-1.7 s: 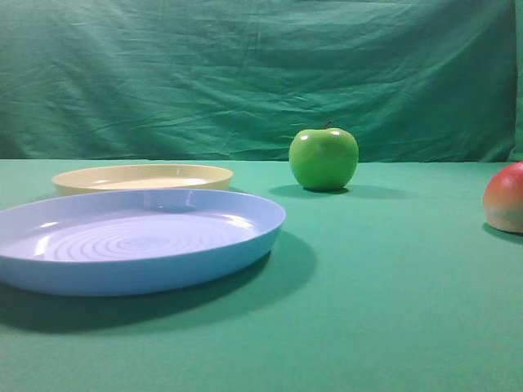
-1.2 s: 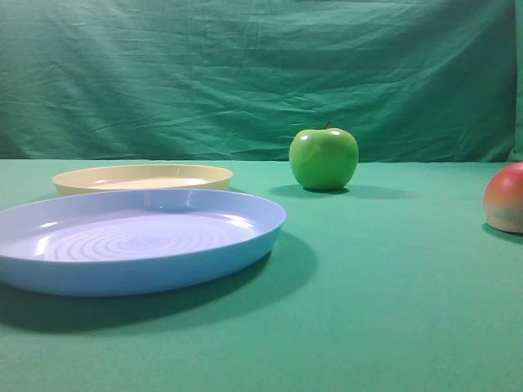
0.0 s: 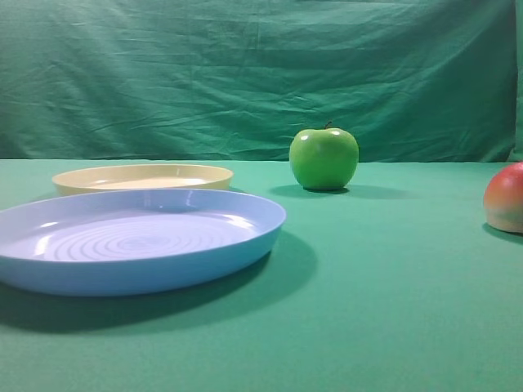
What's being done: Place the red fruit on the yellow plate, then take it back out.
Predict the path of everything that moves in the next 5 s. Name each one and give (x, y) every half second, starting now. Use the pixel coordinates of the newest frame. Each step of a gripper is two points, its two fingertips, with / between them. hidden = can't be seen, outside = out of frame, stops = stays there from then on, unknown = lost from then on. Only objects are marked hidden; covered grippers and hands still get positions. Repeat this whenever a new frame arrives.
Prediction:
red fruit: (521, 198) (521, 198) (521, 198) (521, 198) (521, 198) (521, 198) (515, 165) (365, 43) (251, 79) (171, 161) (162, 165)
black robot gripper: outside outside outside outside (517, 114)/(521, 114) (482, 198)/(521, 194) (466, 189)/(521, 182) (328, 58)/(388, 47) (220, 91)/(276, 79) (143, 173)/(195, 161) outside

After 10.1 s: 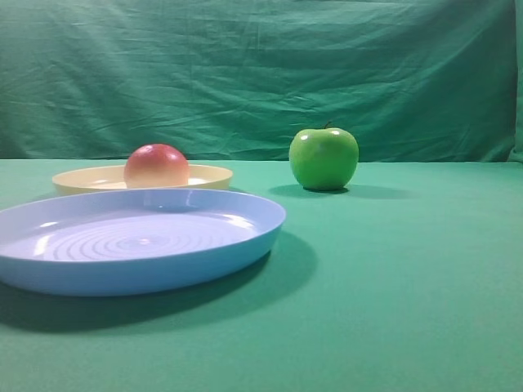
red fruit: (157, 168) (157, 168) (157, 168) (157, 168) (157, 168) (158, 168) (161, 168) (165, 168) (196, 96) (226, 23) hidden
black robot gripper: outside outside outside outside outside (235, 55)/(264, 36) (194, 111)/(234, 95) (153, 166)/(204, 154) (174, 111)/(219, 99) (210, 35)/(244, 23) outside

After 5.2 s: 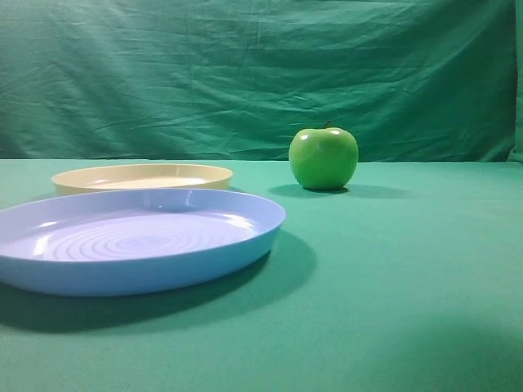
red fruit: hidden (521, 81) (515, 163) (517, 186) (518, 204) stops
black robot gripper: outside outside (502, 189)/(521, 179) (469, 122)/(521, 122) (445, 71)/(521, 79) outside outside outside outside outside outside

